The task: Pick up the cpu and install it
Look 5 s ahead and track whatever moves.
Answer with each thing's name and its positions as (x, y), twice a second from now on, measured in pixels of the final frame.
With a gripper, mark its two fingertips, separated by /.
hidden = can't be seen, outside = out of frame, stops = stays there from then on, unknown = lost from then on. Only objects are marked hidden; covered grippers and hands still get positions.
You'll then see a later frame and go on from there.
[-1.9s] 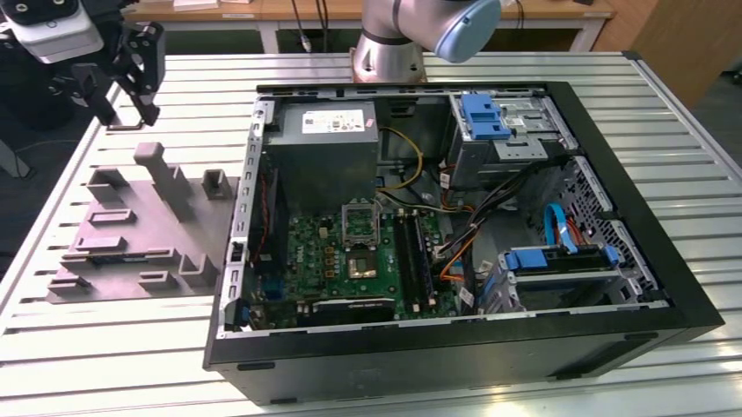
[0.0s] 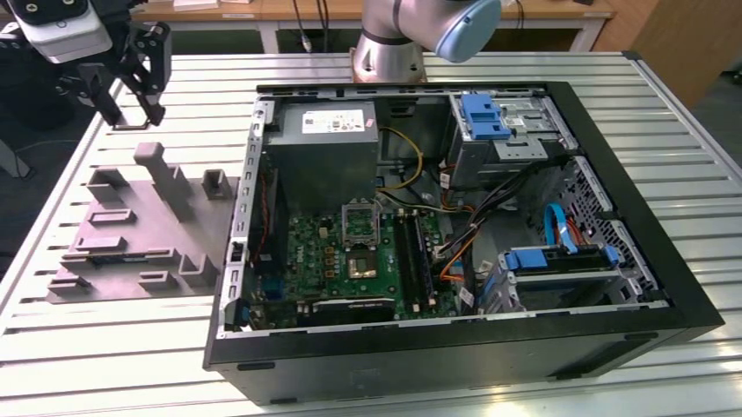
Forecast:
square silver cpu: (133, 117) (135, 117) (137, 117) (139, 117) (141, 117) (143, 117) (145, 117) (147, 117) stops
gripper: (158, 127)/(122, 128) (160, 127)/(124, 128) (162, 127)/(126, 128) (164, 127)/(128, 128) (165, 127)/(129, 128) (167, 126)/(131, 128) (169, 126)/(133, 128) (170, 126)/(135, 128) stops

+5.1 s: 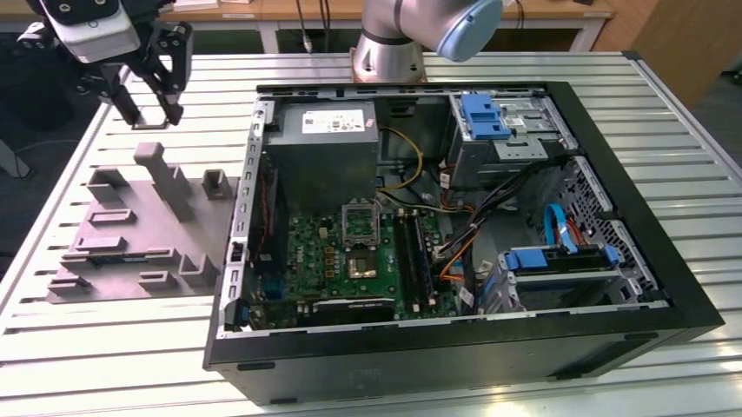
square silver cpu: (152, 117) (154, 117) (156, 117) (157, 117) (159, 117) (160, 117) (162, 117) stops
gripper: (176, 126)/(140, 127) (178, 126)/(142, 127) (179, 126)/(144, 127) (181, 126)/(145, 127) (183, 126)/(147, 127) (184, 126)/(149, 127) (186, 125)/(150, 127) stops

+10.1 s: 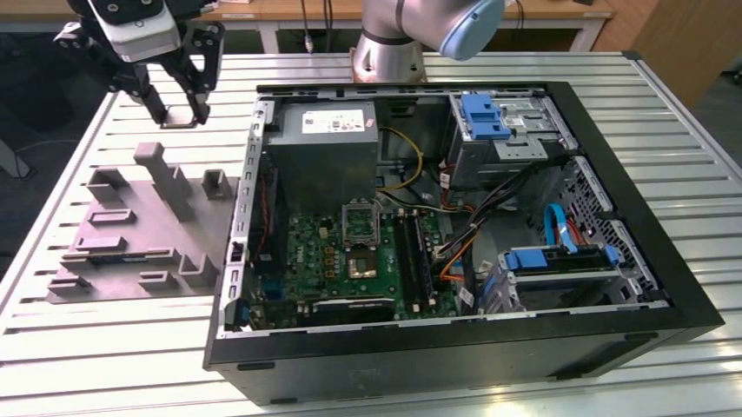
square silver cpu: (180, 116) (181, 116) (183, 116) (185, 116) (188, 116) (190, 116) (192, 116) (195, 116) (198, 116) (201, 116) (204, 116)
gripper: (203, 125)/(167, 126) (205, 125)/(169, 126) (206, 124)/(171, 126) (209, 124)/(173, 126) (211, 124)/(175, 126) (214, 124)/(178, 126) (216, 124)/(180, 125) (218, 124)/(183, 125) (221, 124)/(186, 125) stops

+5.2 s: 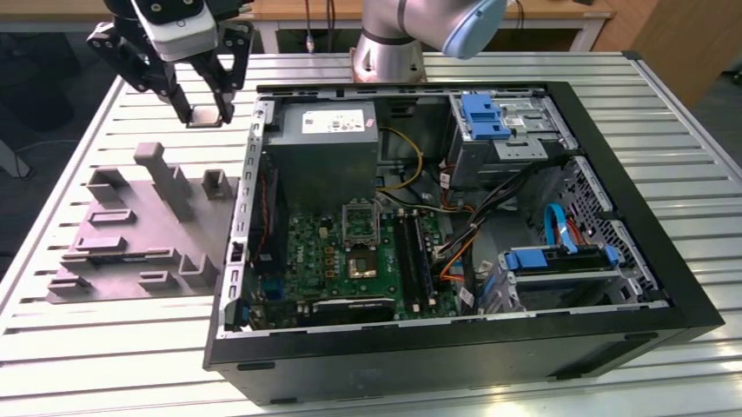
square silver cpu: (205, 116) (208, 116) (211, 116) (213, 116) (222, 116) (236, 115) (249, 115) (269, 114) (290, 114) (312, 113) (332, 112)
gripper: (228, 123)/(192, 125) (230, 123)/(195, 125) (233, 123)/(198, 125) (237, 123)/(201, 124) (240, 123)/(205, 124) (249, 122)/(214, 124) (269, 121)/(234, 123) (290, 120)/(255, 122) (311, 119)/(277, 121) (332, 118)/(297, 120) (352, 117)/(318, 119)

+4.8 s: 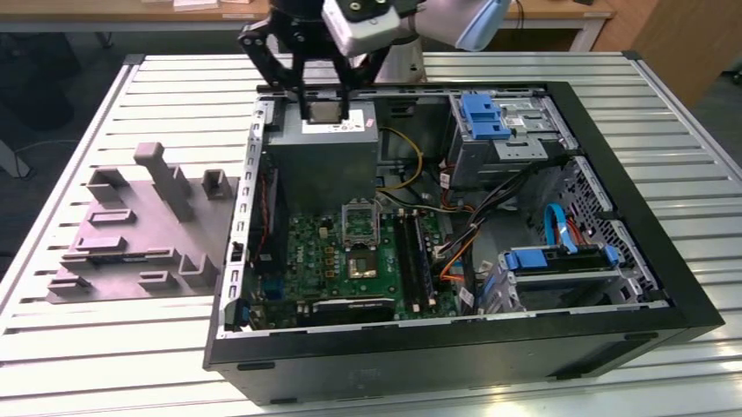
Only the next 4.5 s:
square silver cpu: (325, 112) (342, 112) (353, 113) (353, 116) (353, 120) (357, 123) (362, 125) (368, 127) (374, 129) (378, 131)
gripper: (344, 118)/(310, 119) (364, 117)/(330, 118) (372, 116)/(338, 118) (372, 117)/(338, 118) (373, 124)/(338, 125) (374, 131)/(339, 132) (378, 135)/(343, 136) (393, 136)/(358, 137) stops

